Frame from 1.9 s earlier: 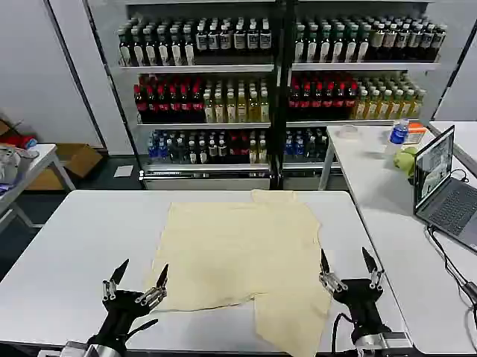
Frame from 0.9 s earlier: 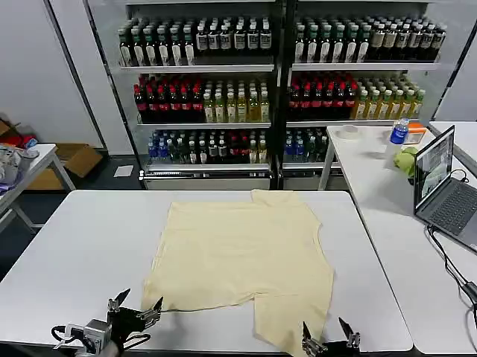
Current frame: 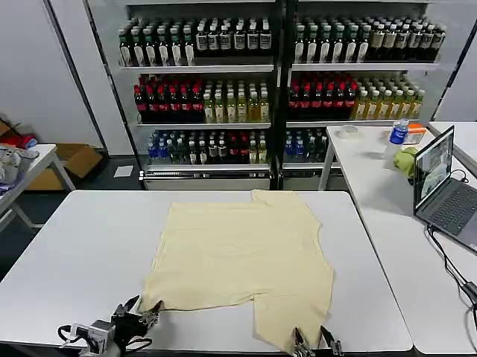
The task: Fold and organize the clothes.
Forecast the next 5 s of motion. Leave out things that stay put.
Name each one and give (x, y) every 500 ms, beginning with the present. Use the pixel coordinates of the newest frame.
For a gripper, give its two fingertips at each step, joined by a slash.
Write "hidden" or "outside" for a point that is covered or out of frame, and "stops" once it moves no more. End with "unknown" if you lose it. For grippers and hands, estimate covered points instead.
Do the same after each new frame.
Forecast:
pale yellow T-shirt: (246, 259) (242, 260) (242, 262) (241, 261) (241, 254) (241, 248) stops
robot's left gripper: (150, 305)/(151, 305) (151, 308)/(151, 308) (150, 305)/(150, 305) (143, 297)/(143, 297) (147, 279)/(147, 279) (155, 267)/(156, 267) (163, 265)/(163, 265) (151, 262)/(176, 268) (143, 269)/(169, 273) (140, 275)/(165, 279) (152, 279)/(153, 279)
robot's right gripper: (305, 331)/(305, 331) (304, 331)/(304, 331) (313, 318)/(313, 318) (323, 299)/(323, 299) (322, 274)/(322, 274) (313, 253)/(313, 253) (306, 246)/(306, 246) (292, 251)/(318, 245) (304, 264)/(331, 259) (317, 278)/(343, 277) (324, 283)/(324, 283)

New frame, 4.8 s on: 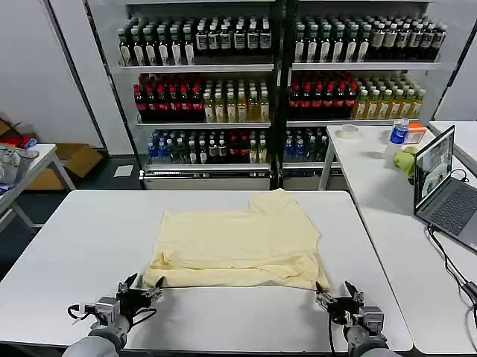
pale yellow T-shirt: (241, 246) (241, 249) (241, 252) (241, 262) (241, 275) (239, 282) (237, 283) stops
robot's left gripper: (152, 278)/(152, 278) (153, 280)/(153, 280) (152, 282)/(152, 282) (146, 291)/(146, 291) (135, 307)/(141, 307) (111, 305)/(141, 308) (119, 279)/(147, 282) (137, 252)/(161, 255) (150, 237)/(172, 241) (156, 235)/(177, 238) (165, 242)/(165, 242)
robot's right gripper: (323, 282)/(328, 282) (323, 284)/(323, 284) (322, 288)/(322, 288) (330, 303)/(330, 303) (320, 318)/(350, 313) (320, 303)/(351, 296) (307, 269)/(335, 265) (291, 233)/(315, 230) (286, 215)/(309, 213) (278, 214)/(300, 213) (285, 214)/(285, 214)

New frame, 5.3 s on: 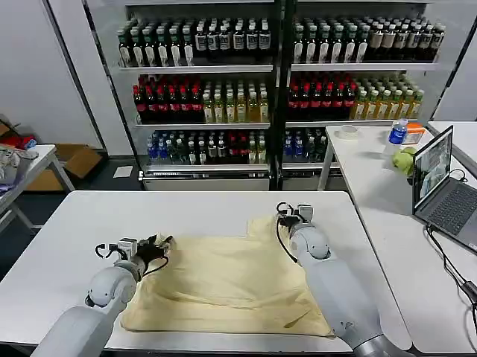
pale yellow T-shirt: (233, 282) (232, 280) (232, 280) (232, 279) (231, 284) (229, 292) (230, 297) (230, 298) (230, 298) (230, 298) (226, 297)
robot's left gripper: (164, 245)/(165, 245) (164, 247)/(164, 247) (165, 242)/(165, 242) (160, 239)/(160, 239) (151, 249)/(152, 249) (150, 266)/(150, 266) (144, 280)/(151, 281) (127, 282)/(153, 285) (124, 289)/(151, 289) (143, 294)/(143, 294) (142, 294)/(142, 294)
robot's right gripper: (286, 215)/(286, 215) (284, 218)/(284, 218) (286, 207)/(286, 207) (294, 205)/(294, 205) (308, 223)/(308, 223) (317, 246)/(317, 246) (317, 270)/(317, 270) (305, 281)/(333, 278) (319, 285)/(349, 282) (328, 282)/(359, 280) (332, 279)/(363, 277)

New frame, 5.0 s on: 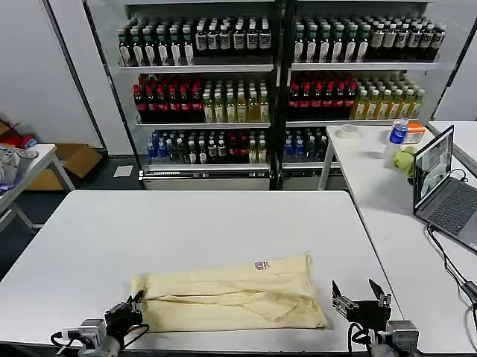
pale yellow T-shirt: (226, 297) (184, 289) (172, 285) (178, 284) (191, 286) (197, 287) stops
robot's left gripper: (142, 294)/(142, 294) (102, 270)/(102, 270) (84, 250)/(84, 250) (137, 241)/(137, 241) (190, 253)/(190, 253) (209, 266)/(229, 262) (200, 264)/(220, 260) (146, 264)/(168, 258) (140, 276)/(161, 269) (151, 281)/(170, 272) (168, 274)/(168, 273)
robot's right gripper: (332, 279)/(363, 277) (333, 274)/(364, 272) (331, 274)/(361, 272) (328, 276)/(357, 274) (326, 274)/(355, 272) (326, 273)/(354, 271) (322, 271)/(350, 269) (321, 270)/(349, 268) (325, 271)/(354, 269) (327, 270)/(356, 269) (330, 271)/(360, 269)

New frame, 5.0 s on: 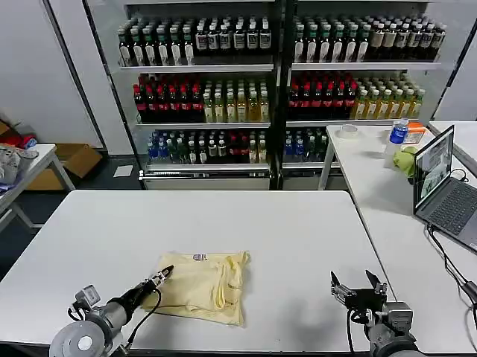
pale yellow T-shirt: (197, 288) (154, 274) (110, 261) (67, 248) (87, 266) (110, 276) (145, 274) (153, 273) (156, 272) stops
robot's left gripper: (168, 274)/(168, 273) (166, 266)/(166, 266) (148, 256)/(149, 256) (50, 218)/(51, 218) (102, 249)/(103, 249) (154, 277)/(154, 277) (183, 262)/(197, 264) (196, 246)/(221, 246) (145, 247)/(171, 242) (101, 254)/(131, 246) (95, 259)/(125, 250)
robot's right gripper: (330, 271)/(360, 269) (331, 270)/(360, 269) (330, 268)/(360, 267) (324, 262)/(353, 261) (327, 261)/(356, 260) (330, 262)/(359, 262) (330, 264)/(360, 263) (319, 257)/(348, 256) (273, 242)/(298, 244) (213, 240)/(235, 245) (190, 255)/(211, 261)

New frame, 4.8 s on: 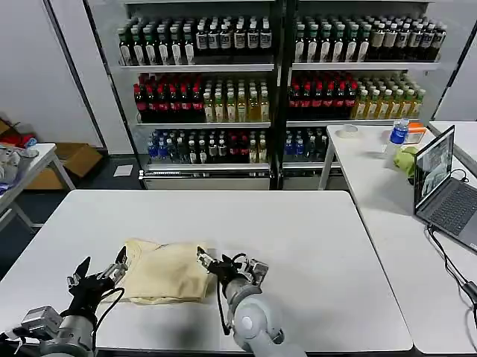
pale yellow T-shirt: (158, 272) (158, 272) (158, 272) (163, 269) (188, 265) (212, 261) (228, 257) (234, 256) stops
robot's left gripper: (95, 258)/(125, 249) (93, 260)/(123, 251) (93, 261)/(123, 252) (95, 262)/(124, 252) (99, 261)/(128, 252) (101, 261)/(130, 252) (103, 260)/(132, 251) (110, 256)/(138, 249) (118, 250)/(148, 247) stops
robot's right gripper: (197, 247)/(218, 253) (197, 263)/(197, 263) (194, 262)/(194, 262) (198, 253)/(198, 253) (216, 245)/(216, 245) (258, 244)/(258, 244) (264, 237)/(287, 238) (292, 226)/(319, 223) (314, 236)/(344, 233) (320, 240)/(351, 238) (324, 239)/(356, 236)

